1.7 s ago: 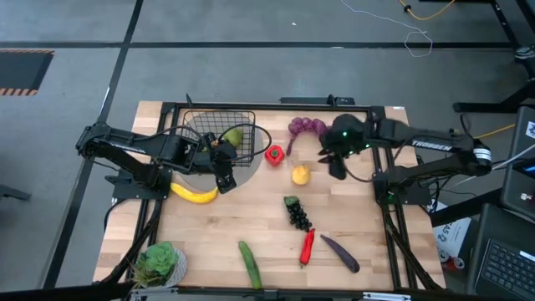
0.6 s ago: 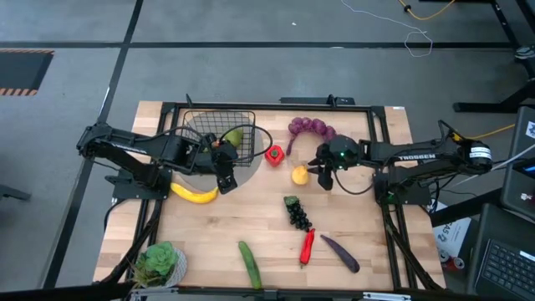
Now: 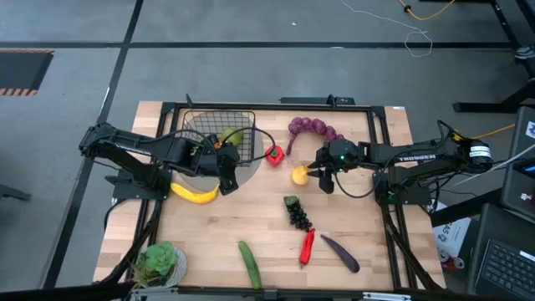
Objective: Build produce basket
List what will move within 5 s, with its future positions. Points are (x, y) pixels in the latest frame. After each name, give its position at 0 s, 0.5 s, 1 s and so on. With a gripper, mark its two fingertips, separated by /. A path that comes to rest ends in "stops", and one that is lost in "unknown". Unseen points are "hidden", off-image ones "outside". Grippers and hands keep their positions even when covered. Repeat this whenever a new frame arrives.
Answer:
robot's left gripper: (234, 160)/(237, 166) (234, 159)/(237, 166) (234, 159)/(237, 166) (234, 160)/(237, 166) (259, 155)/(261, 162) (297, 147)/(300, 153) (301, 159)/(303, 164) (305, 161)/(307, 166) (307, 167)/(309, 172) stops
robot's right gripper: (307, 174)/(308, 168) (307, 174)/(308, 168) (307, 169)/(308, 163) (305, 171)/(307, 165) (313, 174)/(315, 169) (326, 172)/(328, 167) stops

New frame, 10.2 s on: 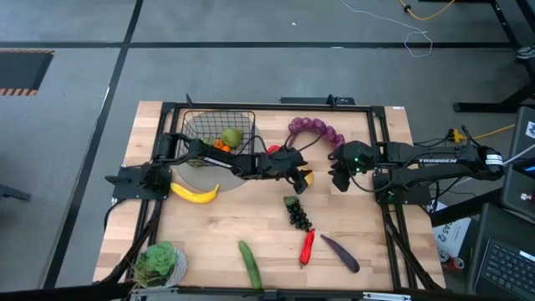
yellow pear: (304, 177) (303, 177) (303, 176) (297, 168) (284, 148) (230, 136) (211, 149) (210, 154) stops
robot's left gripper: (308, 163)/(312, 170) (305, 163)/(310, 170) (306, 162)/(311, 168) (310, 167)/(310, 167) (299, 142)/(299, 142) (232, 109)/(234, 111) (238, 116)/(247, 121) (277, 143)/(282, 151) (275, 143)/(282, 150) (272, 143)/(279, 149) (273, 147)/(279, 153)

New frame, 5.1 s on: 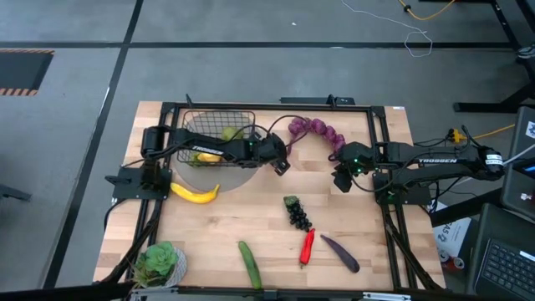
red bell pepper: hidden hidden (278, 150) (266, 125) (226, 122) (212, 133) stops
robot's left gripper: (274, 147)/(281, 153) (277, 148)/(278, 149) (282, 143)/(282, 144) (266, 120)/(267, 120) (227, 114)/(228, 114) (205, 112)/(209, 114) (205, 115)/(212, 119) (216, 148)/(222, 154) (214, 184)/(218, 191) (213, 201)/(217, 209) (231, 210)/(234, 218)

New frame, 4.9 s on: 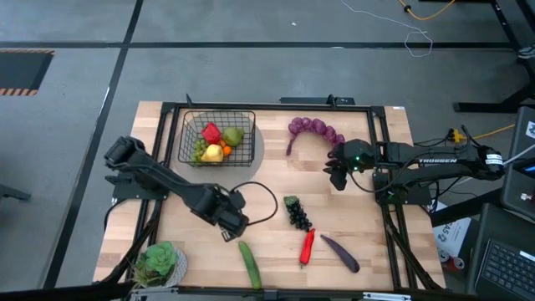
robot's left gripper: (228, 209)/(232, 217) (233, 210)/(237, 217) (235, 211)/(239, 218) (236, 208)/(240, 216) (237, 208)/(240, 216) (238, 208)/(242, 215) (240, 205)/(244, 212) (241, 202)/(245, 209) stops
robot's right gripper: (323, 171)/(325, 166) (324, 185)/(325, 180) (331, 219)/(328, 214) (336, 220)/(337, 214) (341, 238)/(342, 231) (340, 234)/(341, 227) (336, 229)/(338, 222) (334, 231)/(337, 224) (333, 247)/(338, 235) (335, 254)/(340, 244) (338, 248)/(338, 247)

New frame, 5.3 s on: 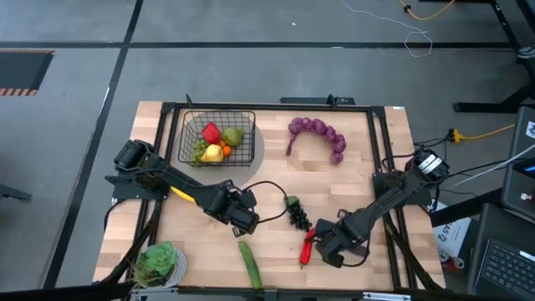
purple eggplant: (346, 244) (317, 203) (278, 137) (242, 136) (239, 143) (236, 149) stops
robot's left gripper: (241, 202)/(244, 210) (234, 192)/(237, 200) (210, 174)/(212, 182) (202, 155)/(205, 163) (206, 160)/(210, 167) stops
robot's right gripper: (334, 242)/(335, 241) (316, 176)/(317, 174) (265, 136)/(266, 135) (229, 128)/(229, 127) (224, 127)/(224, 120) (222, 126)/(223, 115) (260, 131)/(262, 120) (289, 136)/(292, 126) (303, 139)/(306, 128) (314, 159)/(320, 150) (307, 182)/(312, 176)

